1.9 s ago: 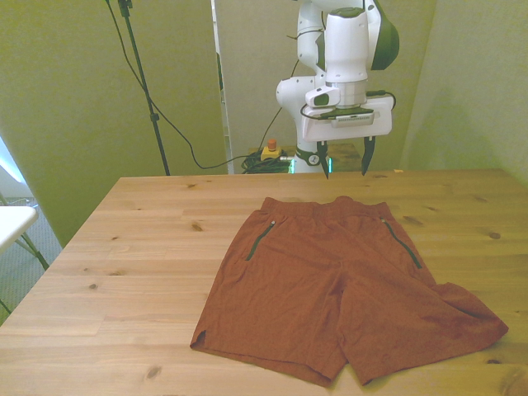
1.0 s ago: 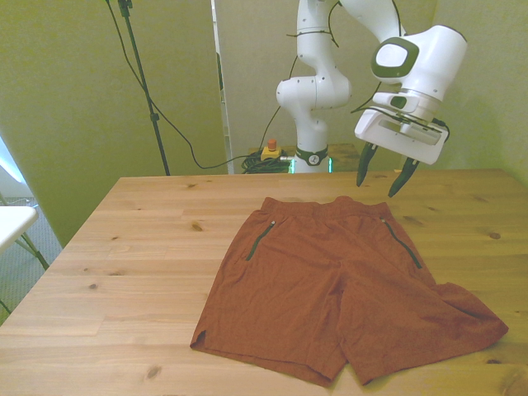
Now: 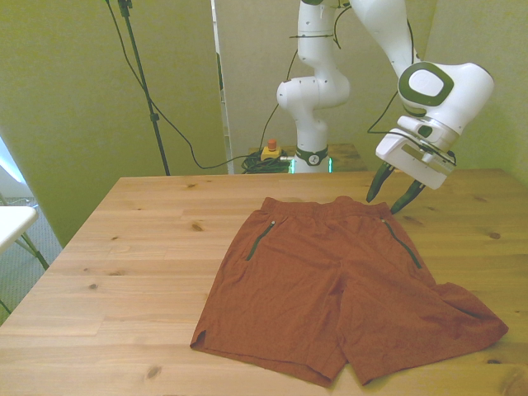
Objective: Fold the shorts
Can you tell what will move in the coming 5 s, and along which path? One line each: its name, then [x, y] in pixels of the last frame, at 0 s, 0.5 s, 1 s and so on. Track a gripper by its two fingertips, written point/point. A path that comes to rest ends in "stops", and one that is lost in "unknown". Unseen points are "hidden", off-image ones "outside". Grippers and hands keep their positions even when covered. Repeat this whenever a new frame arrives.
rust orange shorts: [335, 291] [335, 291] [335, 291] [336, 290] [339, 280] [340, 280] [341, 274] [331, 267] [314, 272] [312, 273] [311, 275]
gripper: [371, 199]/[393, 210] [368, 201]/[387, 210] [370, 205]/[380, 210] [372, 206]/[375, 207] [371, 195]/[371, 195] [385, 193]/[385, 193] [372, 171]/[372, 171] [320, 161]/[320, 161] [285, 164]/[285, 164] [272, 183]/[272, 183] [257, 187]/[269, 186]

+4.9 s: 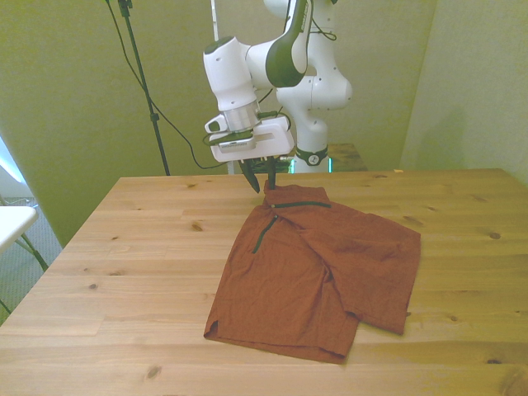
gripper: [262, 191]/[270, 190] [292, 168]/[318, 172] [355, 181]/[381, 195] [389, 209]/[410, 220] [377, 216]/[399, 228] [370, 220]/[393, 233] [372, 231]/[396, 244] [381, 239]/[406, 251] [392, 241]/[415, 252] [385, 244]/[403, 253] [394, 248]/[400, 250]

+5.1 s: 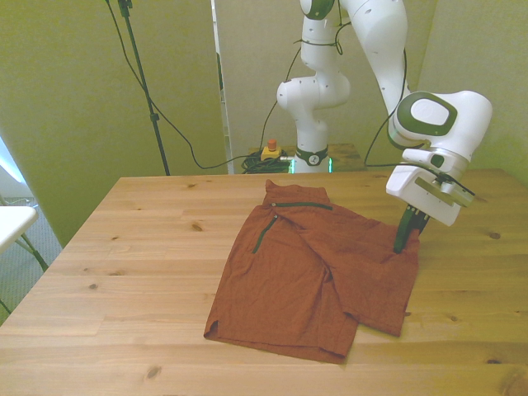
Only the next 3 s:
rust orange shorts: [310, 276] [311, 275] [303, 275] [293, 280] [284, 286] [280, 288] [277, 289]
gripper: [396, 248]/[401, 251] [402, 247]/[402, 247] [358, 225]/[358, 225] [293, 242]/[293, 242] [229, 257]/[229, 257] [196, 269]/[202, 275] [246, 234]/[268, 244]

